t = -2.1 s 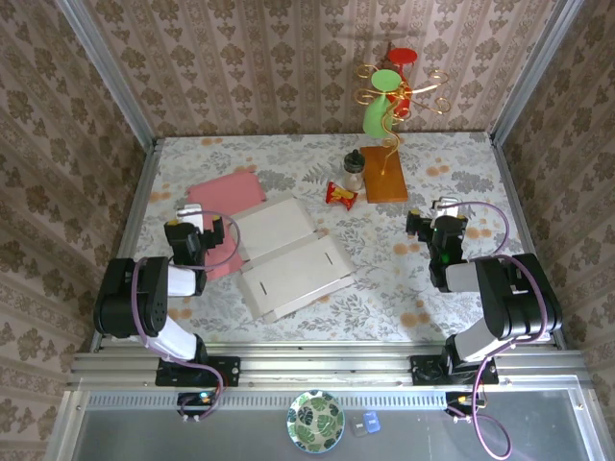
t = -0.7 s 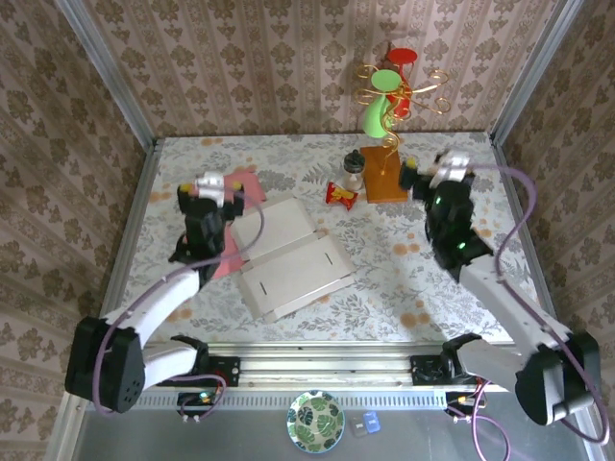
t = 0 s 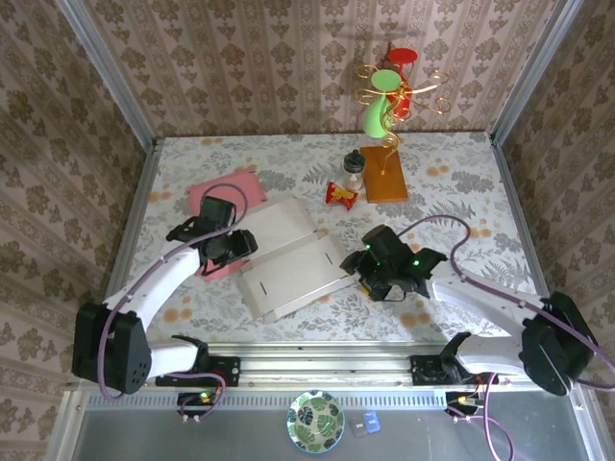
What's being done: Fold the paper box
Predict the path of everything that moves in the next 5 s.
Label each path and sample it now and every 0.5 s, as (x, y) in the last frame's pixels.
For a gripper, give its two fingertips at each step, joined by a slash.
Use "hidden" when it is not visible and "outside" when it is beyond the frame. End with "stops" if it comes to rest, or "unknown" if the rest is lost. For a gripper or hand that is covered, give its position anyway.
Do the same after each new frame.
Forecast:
white paper box: (288, 256) (288, 256) (290, 255) (292, 254) (293, 251) (295, 245) (294, 241) (291, 234) (289, 216) (313, 210) (349, 220)
robot's left gripper: (236, 253)/(251, 246) (235, 254)/(246, 248) (241, 256)/(250, 252) (244, 253)/(252, 249) (245, 251)/(253, 247) (245, 250)/(253, 247) (245, 250)/(253, 247) (244, 250)/(255, 246) (217, 240)/(235, 230) (203, 231)/(220, 220) (233, 208)/(251, 200)
robot's right gripper: (345, 269)/(361, 286) (310, 281)/(323, 301) (305, 284)/(317, 304) (302, 285)/(313, 304) (304, 278)/(312, 291) (304, 267)/(310, 277) (308, 265)/(312, 272) (306, 263)/(307, 263) (297, 231)/(298, 231) (306, 198)/(306, 199) (361, 200)/(362, 201)

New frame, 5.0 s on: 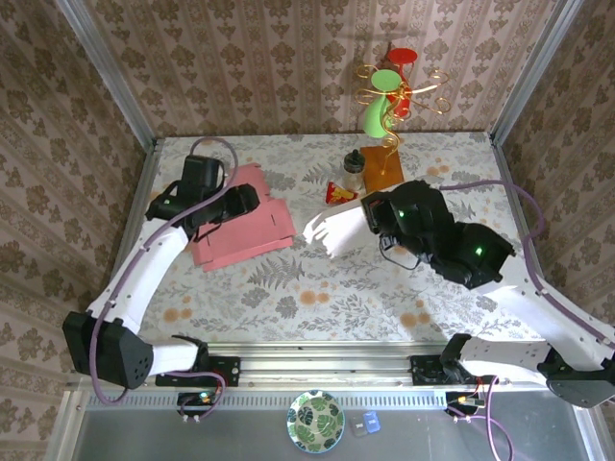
white paper box: (352, 221) (372, 228) (368, 230) (368, 226) (369, 242) (369, 253) (371, 261) (375, 262) (378, 259) stops
robot's left gripper: (235, 207)/(254, 199) (293, 184)/(313, 174) (321, 198)/(336, 183) (332, 199)/(343, 188) (291, 196)/(303, 178) (270, 232)/(278, 226) (288, 244)/(295, 242) (301, 250)/(310, 253) (311, 250)/(320, 255) (322, 246)/(331, 252) (325, 244)/(335, 252)
robot's right gripper: (364, 200)/(364, 201) (369, 195)/(369, 196) (367, 186)/(367, 187) (366, 183)/(366, 184) (369, 204)/(369, 205) (358, 210)/(358, 211) (357, 217)/(357, 218) stops

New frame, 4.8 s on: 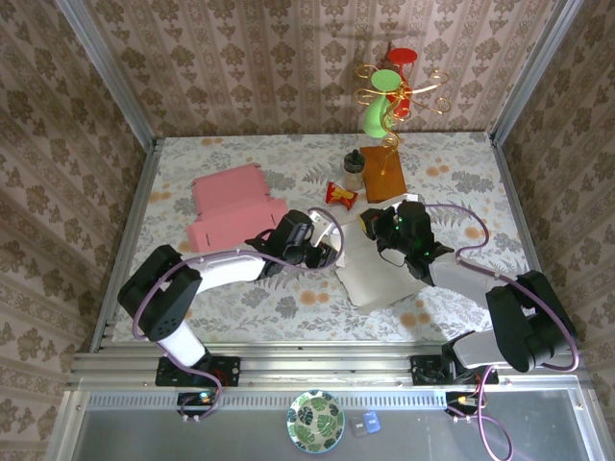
white paper box: (379, 256) (376, 256) (373, 256) (371, 257) (369, 258) (366, 259) (363, 261) (356, 246) (349, 231) (342, 223) (339, 220)
robot's left gripper: (325, 245)/(335, 252) (326, 243)/(337, 250) (328, 241)/(336, 245) (329, 240)/(334, 242) (328, 238)/(329, 239) (326, 238)/(327, 238) (323, 236)/(324, 237) (317, 228)/(318, 228) (307, 215)/(308, 215) (301, 215)/(301, 215) (300, 214)/(300, 214)
robot's right gripper: (359, 215)/(359, 216) (358, 215)/(358, 216) (357, 215)/(357, 216) (357, 215)/(357, 215) (357, 215)/(357, 215) (357, 216)/(357, 217) (371, 191)/(375, 211) (409, 182)/(419, 201) (408, 188)/(420, 197) (388, 181)/(397, 186) (387, 177)/(396, 180)

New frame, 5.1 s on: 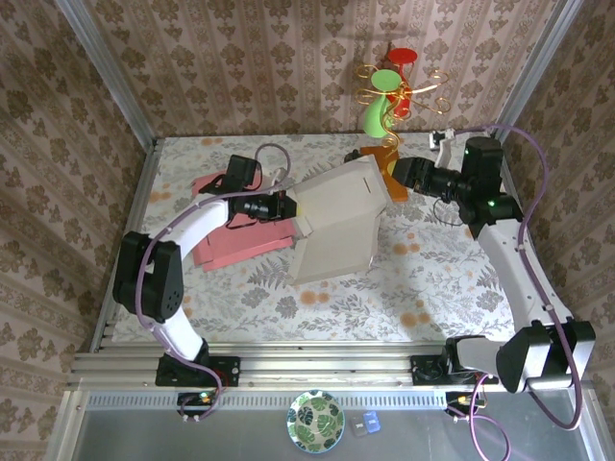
robot's right gripper: (389, 166)/(397, 169) (377, 166)/(383, 169) (370, 168)/(376, 171) (362, 173)/(369, 174) (361, 180)/(372, 178) (358, 184)/(368, 181) (365, 182)/(368, 181) (367, 186)/(373, 184) (368, 188)/(372, 187) (377, 186)/(378, 186) (372, 192)/(379, 190)

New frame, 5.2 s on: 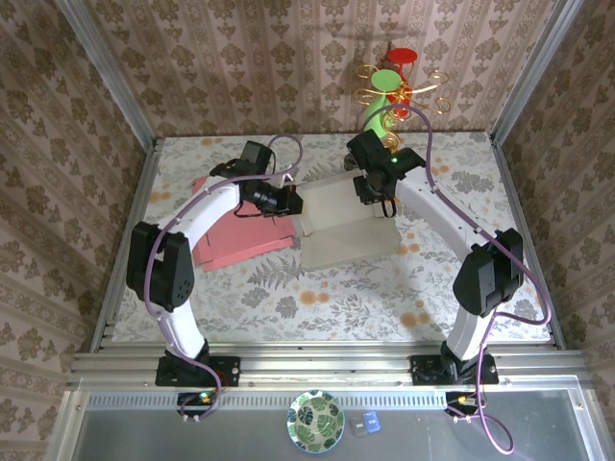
white paper box: (346, 220) (347, 220) (353, 221) (357, 222) (355, 231) (352, 240) (347, 245) (346, 247) (343, 251) stops
robot's left gripper: (303, 212)/(304, 212) (303, 211)/(303, 211) (310, 211)/(310, 211) (312, 211)/(312, 211) (312, 212)/(313, 212) (312, 230)/(315, 230) (309, 241)/(315, 241) (311, 241)/(314, 241) (308, 243)/(309, 243) stops
robot's right gripper: (370, 192)/(380, 190) (378, 190)/(379, 190) (387, 191)/(388, 191) (389, 190)/(390, 190) (389, 191)/(390, 191) (388, 216)/(388, 216) (384, 227)/(384, 227) (383, 228)/(384, 228) (380, 232)/(381, 232) stops

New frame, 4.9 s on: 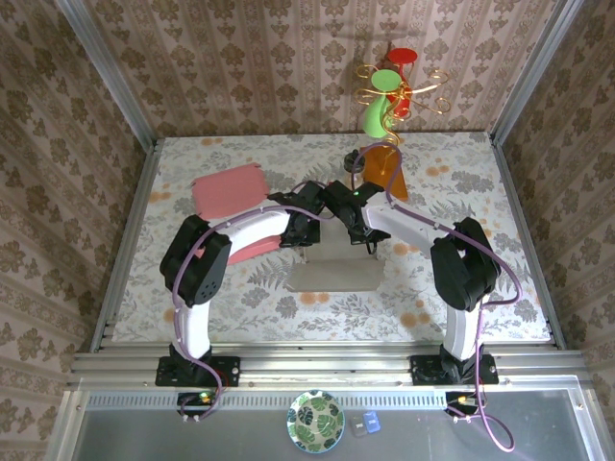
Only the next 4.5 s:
white paper box: (338, 251) (338, 252) (341, 253) (344, 251) (348, 250) (359, 250) (371, 250) (382, 251) (377, 248) (377, 248)
robot's left gripper: (304, 241)/(305, 241) (296, 239)/(308, 239) (302, 238)/(310, 238) (306, 237)/(307, 237) (300, 231)/(317, 231) (278, 228)/(291, 226) (280, 249)/(292, 246) (308, 256)/(318, 254) (324, 246)/(333, 243) (322, 242)/(333, 239)
robot's right gripper: (378, 233)/(379, 233) (378, 234)/(379, 233) (379, 233)/(380, 233) (380, 235)/(381, 234) (389, 236)/(390, 236) (402, 254)/(403, 254) (408, 274)/(408, 275) (393, 284)/(394, 286) (384, 266)/(389, 281) (394, 224)/(409, 229)

